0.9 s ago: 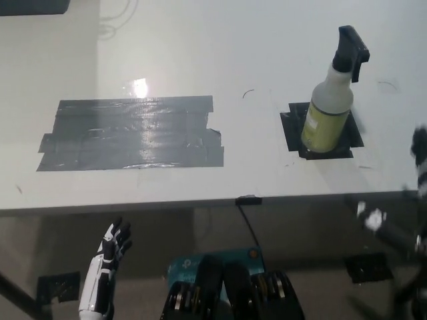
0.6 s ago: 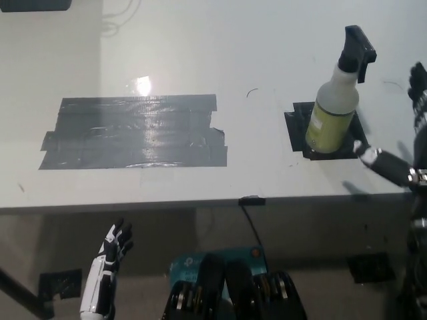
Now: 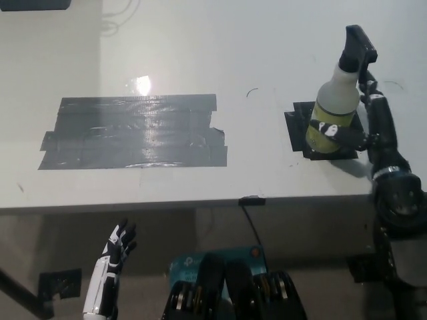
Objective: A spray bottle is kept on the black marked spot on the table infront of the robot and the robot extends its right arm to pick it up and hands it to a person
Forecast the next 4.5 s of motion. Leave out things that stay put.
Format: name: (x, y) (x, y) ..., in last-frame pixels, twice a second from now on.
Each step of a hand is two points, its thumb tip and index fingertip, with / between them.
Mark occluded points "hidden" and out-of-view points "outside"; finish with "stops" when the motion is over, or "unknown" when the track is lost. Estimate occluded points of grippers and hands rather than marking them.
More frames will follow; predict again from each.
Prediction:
spray bottle with yellow-green label: (338, 101) (328, 94) (336, 76) (297, 65) (260, 81) (244, 93) (231, 51) hidden hidden hidden
left robot hand: (135, 244)/(125, 219) (137, 241)/(127, 217) (137, 241)/(127, 217) (140, 237)/(130, 212) (145, 234)/(136, 209) (150, 234)/(141, 207) (156, 239)/(141, 207) (159, 241)/(143, 206) (152, 238)/(141, 210) (146, 250)/(140, 224)
right robot hand: (311, 122)/(365, 69) (302, 115)/(340, 68) (310, 85)/(348, 71) (272, 68)/(311, 60) (236, 84)/(272, 77) (221, 98)/(255, 90) (222, 78)/(251, 64) (256, 76)/(281, 43) (310, 179)/(344, 119) (324, 262)/(361, 197)
human hand: outside outside outside outside (211, 19)/(247, 8) (220, 19)/(243, 10) outside outside outside outside

